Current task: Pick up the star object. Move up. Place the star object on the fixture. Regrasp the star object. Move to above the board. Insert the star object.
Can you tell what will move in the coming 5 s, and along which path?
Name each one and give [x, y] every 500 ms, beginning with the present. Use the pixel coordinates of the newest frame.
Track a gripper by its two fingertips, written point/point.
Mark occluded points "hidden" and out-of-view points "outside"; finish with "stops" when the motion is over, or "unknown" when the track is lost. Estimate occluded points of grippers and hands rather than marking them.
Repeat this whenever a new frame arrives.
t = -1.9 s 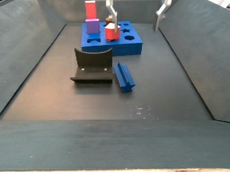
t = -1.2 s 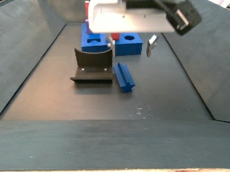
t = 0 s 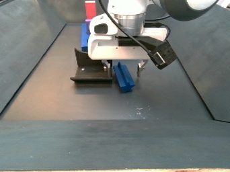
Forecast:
blue star-shaped peg: [124, 77] [124, 77] [125, 77] [125, 74] [124, 71] [124, 61] [125, 45] [127, 27] [110, 34] [96, 25] [91, 24]
gripper: [111, 75]/[136, 75] [114, 75]/[139, 74] [119, 74]/[130, 73] [117, 71]/[128, 71] [117, 67]/[128, 67] [117, 54]/[129, 54] [117, 37]/[130, 37] [116, 22]/[130, 23] [103, 27]/[116, 28] [90, 18]/[104, 20] [84, 16]/[98, 18]

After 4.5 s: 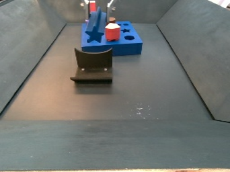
blue star-shaped peg: [96, 25] [91, 24] [92, 23] [94, 33] [95, 54] [93, 61] stops
gripper: [90, 18]/[104, 20] [84, 16]/[98, 18] [85, 15]/[99, 16] [86, 27]/[100, 27] [87, 48]/[99, 47] [86, 54]/[98, 53] [77, 48]/[104, 48] [73, 29]/[103, 29] [72, 8]/[103, 7] [75, 5]/[105, 3] [75, 7]/[105, 4]

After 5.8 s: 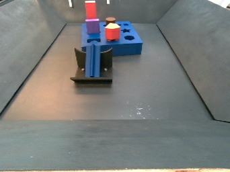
blue star-shaped peg: [93, 61] [93, 61] [93, 61] [93, 61] [93, 61] [93, 60] [93, 58] [89, 44] [86, 24] [84, 7] hidden
gripper: [75, 7]/[106, 5] [75, 5]/[107, 4] [74, 4]/[107, 3] [79, 24]/[109, 21] [81, 44]/[109, 41] [83, 57]/[108, 55] [87, 55]/[99, 54] [83, 40]/[97, 38] [79, 20]/[95, 17] outside outside

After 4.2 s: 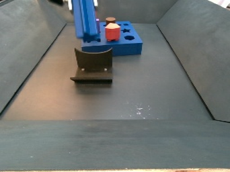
blue star-shaped peg: [86, 16] [82, 1] hidden hidden hidden hidden hidden [128, 1] [126, 7] [123, 12] [123, 16]
gripper: [77, 9]/[94, 7] outside outside outside outside outside outside outside [120, 2]/[129, 3] [119, 8]/[126, 9] [119, 11]/[127, 13]

